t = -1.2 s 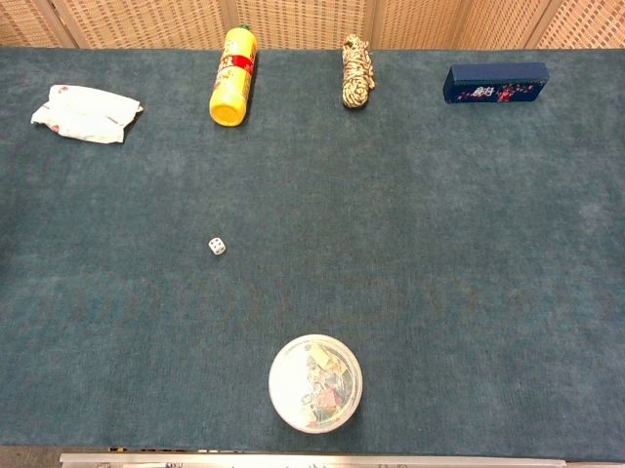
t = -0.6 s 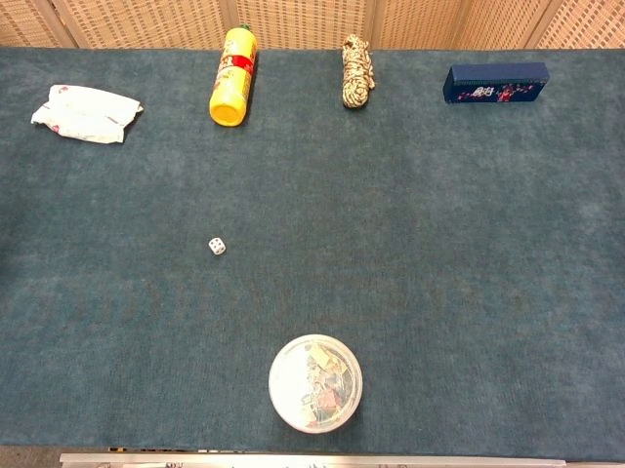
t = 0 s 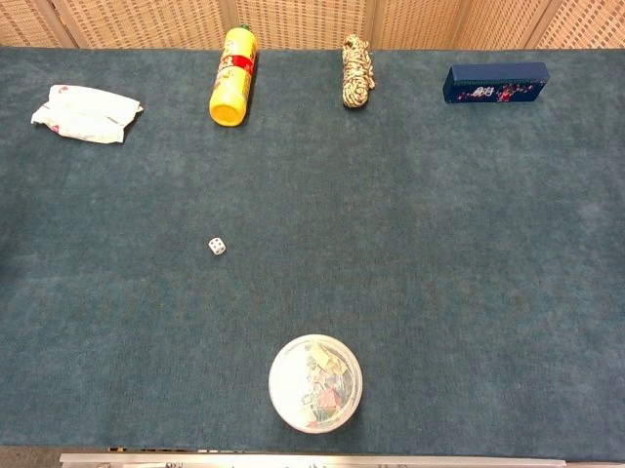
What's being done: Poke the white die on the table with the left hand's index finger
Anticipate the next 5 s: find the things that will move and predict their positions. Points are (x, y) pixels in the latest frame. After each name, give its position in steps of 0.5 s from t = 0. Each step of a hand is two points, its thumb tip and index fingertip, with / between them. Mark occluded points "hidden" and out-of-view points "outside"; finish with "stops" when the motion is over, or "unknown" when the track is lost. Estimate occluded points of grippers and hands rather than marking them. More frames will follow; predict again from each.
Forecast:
left robot hand: outside outside (25, 225)/(78, 216) (87, 245)/(146, 242) (134, 251)/(194, 242) (162, 259)/(215, 254) (176, 262)/(226, 255) (179, 263)/(228, 256) (179, 262)/(226, 257) (174, 256)/(221, 250) (169, 248)/(216, 242)

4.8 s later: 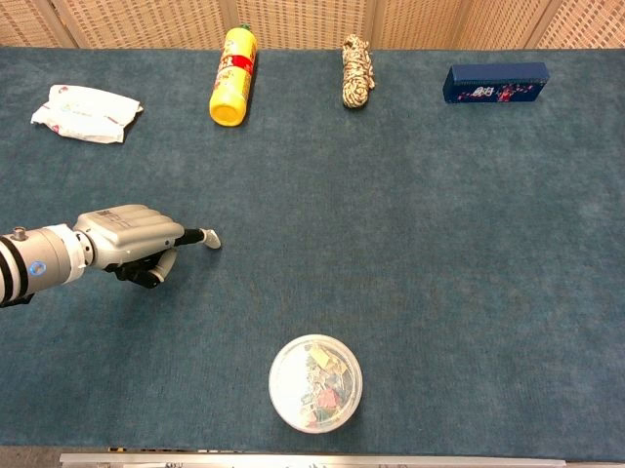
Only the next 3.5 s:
white die: (211, 239) (205, 233) (204, 231) (203, 230) (197, 227) (191, 223) (186, 220) (186, 220)
left robot hand: (172, 252)/(218, 246) (166, 242)/(212, 236) (169, 243)/(214, 237) (170, 239)/(214, 236) (162, 233)/(206, 230) (155, 229)/(199, 225) (150, 224)/(194, 220) (133, 214)/(184, 204)

